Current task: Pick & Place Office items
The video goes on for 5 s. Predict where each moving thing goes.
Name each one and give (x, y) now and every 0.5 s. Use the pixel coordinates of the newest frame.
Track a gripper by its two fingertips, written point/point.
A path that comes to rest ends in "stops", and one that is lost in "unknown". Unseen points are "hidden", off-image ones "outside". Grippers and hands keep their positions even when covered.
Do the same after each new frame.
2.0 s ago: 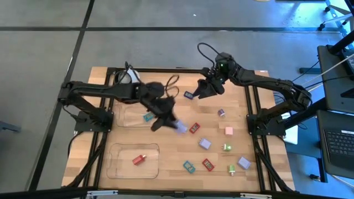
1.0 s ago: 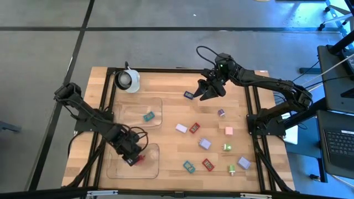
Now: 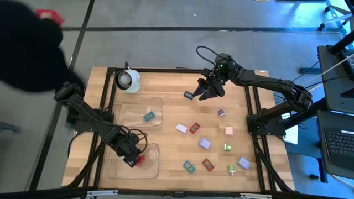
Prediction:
robot's left gripper: (126, 155)/(130, 160) (136, 147)/(140, 152) (157, 112)/(161, 118) (157, 93)/(162, 99) (156, 84)/(161, 91) (156, 81)/(160, 87) (157, 83)/(161, 89) (157, 83)/(160, 90) (155, 80)/(159, 86) (162, 77)/(167, 84) (174, 67)/(180, 73)
robot's right gripper: (199, 99)/(193, 96) (191, 93)/(189, 87) (190, 99)/(193, 89) (191, 98)/(196, 89) (191, 98)/(196, 89) (189, 96)/(194, 87) (187, 98)/(192, 90) (188, 100)/(191, 92) (188, 95)/(190, 92) (187, 75)/(190, 71) (190, 73)/(193, 67)

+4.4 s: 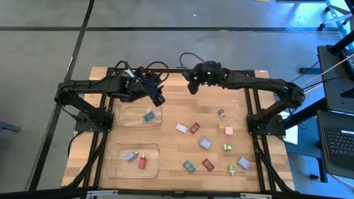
dark blue toy car: hidden hidden (191, 76) (191, 77) (190, 77) (191, 78) (191, 79) (191, 79) (181, 76) hidden hidden
robot's left gripper: (159, 78)/(164, 85) (173, 69)/(179, 75) (184, 74)/(189, 79) (189, 73)/(196, 79) (190, 74)/(194, 78) (191, 76)/(193, 77) (192, 76)/(193, 77) (191, 76)/(193, 77) (180, 74)/(182, 76) (150, 97)/(152, 99) (136, 111)/(138, 112)
robot's right gripper: (186, 78)/(189, 74) (190, 71)/(194, 65) (191, 76)/(194, 70) (191, 80)/(194, 73) (190, 81)/(193, 74) (191, 81)/(193, 74) (190, 82)/(194, 73) (189, 85)/(196, 71) (205, 89)/(212, 76) (213, 91)/(221, 80) (212, 92)/(220, 82)

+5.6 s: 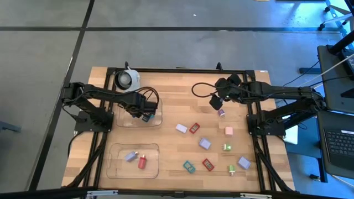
small purple charger plug: (221, 113) (221, 113) (221, 113) (221, 113) (221, 113) (221, 113) (221, 113) hidden hidden hidden (190, 82)
robot's left gripper: (134, 111)/(136, 112) (139, 110)/(141, 111) (139, 111)/(141, 112) (138, 111)/(142, 114) (140, 104)/(146, 108) (148, 92)/(155, 96) (151, 87)/(158, 92) (155, 87)/(162, 91) (155, 87)/(162, 91) (162, 85)/(169, 89) (181, 84)/(184, 93)
robot's right gripper: (211, 94)/(219, 84) (211, 94)/(219, 84) (211, 94)/(219, 84) (211, 94)/(219, 84) (216, 92)/(225, 84) (222, 106)/(232, 101) (219, 112)/(228, 108) (219, 115)/(227, 110) (221, 114)/(225, 112) (208, 107)/(211, 104) (188, 89)/(189, 86)

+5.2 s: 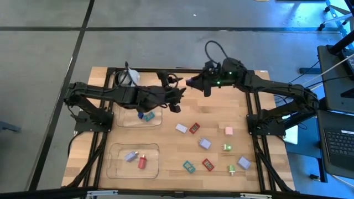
small purple charger plug: (190, 82) (189, 81) (189, 80) (189, 81) (190, 83) (191, 84) (192, 85) (179, 106) (163, 128) hidden hidden
robot's left gripper: (183, 78)/(186, 87) (185, 74)/(189, 86) (185, 73)/(189, 85) (189, 77)/(191, 88) (189, 78)/(191, 86) (190, 79)/(191, 87) (190, 82)/(192, 89) (182, 91)/(185, 97) (163, 129)/(166, 134) (144, 149)/(146, 155) (141, 155)/(143, 162)
robot's right gripper: (186, 83)/(186, 81) (185, 78)/(186, 76) (185, 81)/(185, 78) (186, 85)/(185, 82) (187, 86)/(185, 84) (187, 87)/(185, 84) (191, 89)/(187, 84) (199, 92)/(195, 87) (201, 97)/(198, 90) (194, 99)/(196, 92) (193, 111)/(196, 103)

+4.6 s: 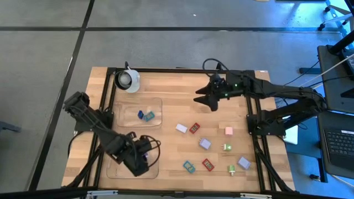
pink charger plug: (229, 131) (229, 131) (229, 131) (229, 131) (229, 131) (229, 131) (229, 131) hidden hidden hidden (199, 96)
robot's left gripper: (143, 151)/(145, 157) (140, 156)/(141, 162) (135, 159)/(136, 166) (135, 160)/(136, 166) (134, 157)/(136, 166) (130, 152)/(130, 160) (136, 138)/(135, 145) (143, 114)/(145, 120) (169, 101)/(173, 106) (185, 100)/(189, 111) (182, 98)/(186, 111)
robot's right gripper: (193, 100)/(195, 93) (194, 114)/(197, 106) (207, 117)/(212, 109) (211, 118)/(217, 110) (211, 119)/(218, 110) (232, 120)/(242, 116) (226, 130)/(237, 128) (224, 130)/(234, 129) (223, 132)/(230, 130) (205, 123)/(210, 120) (195, 89)/(200, 86)

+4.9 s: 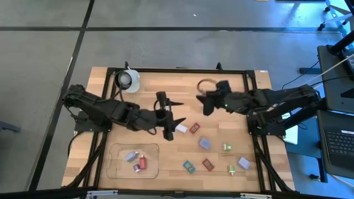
pink charger plug: (201, 96) (192, 97) (189, 98) (189, 101) (188, 100) hidden hidden hidden hidden hidden hidden
robot's left gripper: (184, 103)/(186, 116) (183, 87)/(189, 100) (188, 92)/(191, 104) (189, 95)/(192, 104) (188, 94)/(191, 104) (174, 108)/(179, 116) (141, 132)/(145, 139) (132, 150)/(136, 157) (129, 152)/(133, 158) (128, 152)/(134, 160) (124, 157)/(131, 165)
robot's right gripper: (197, 96)/(202, 92) (188, 90)/(191, 84) (185, 99)/(186, 93) (185, 101)/(186, 95) (187, 102)/(188, 92) (201, 113)/(205, 102) (202, 118)/(207, 107) (196, 120)/(202, 110) (193, 129)/(200, 119) (198, 140)/(206, 131) (201, 146)/(209, 137)

